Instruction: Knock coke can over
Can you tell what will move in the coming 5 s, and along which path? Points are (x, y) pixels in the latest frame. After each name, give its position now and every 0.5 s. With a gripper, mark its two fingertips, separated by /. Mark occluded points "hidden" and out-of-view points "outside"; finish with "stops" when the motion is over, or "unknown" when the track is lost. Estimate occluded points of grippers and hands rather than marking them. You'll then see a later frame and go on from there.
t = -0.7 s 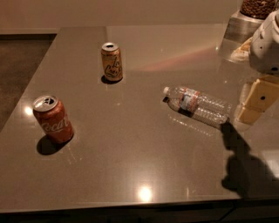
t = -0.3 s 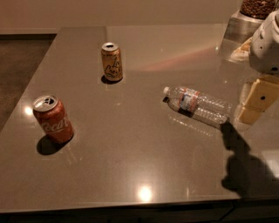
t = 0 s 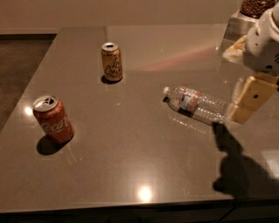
red Coca-Cola can: (54, 120) (54, 120) (54, 120) (54, 120) (54, 120) (54, 120) (54, 120) (53, 121) (51, 124) (72, 109) (95, 100)
robot gripper: (231, 125)/(225, 56) (191, 120)/(188, 52) (150, 122)/(154, 55) (111, 127)/(122, 62) (71, 131)/(89, 68) (47, 135)/(69, 77) (31, 138)/(56, 84) (25, 136)/(49, 92) (33, 126)/(46, 105) (56, 110)/(68, 90) (78, 101)/(87, 82)

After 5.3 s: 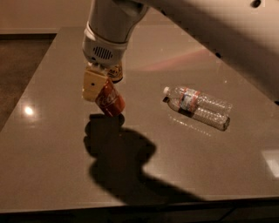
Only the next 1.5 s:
red Coca-Cola can: (107, 96) (112, 98) (116, 101) (119, 103)
robot gripper: (89, 98)/(96, 79) (96, 107)/(101, 85) (100, 113)/(103, 90) (102, 117)/(105, 93)

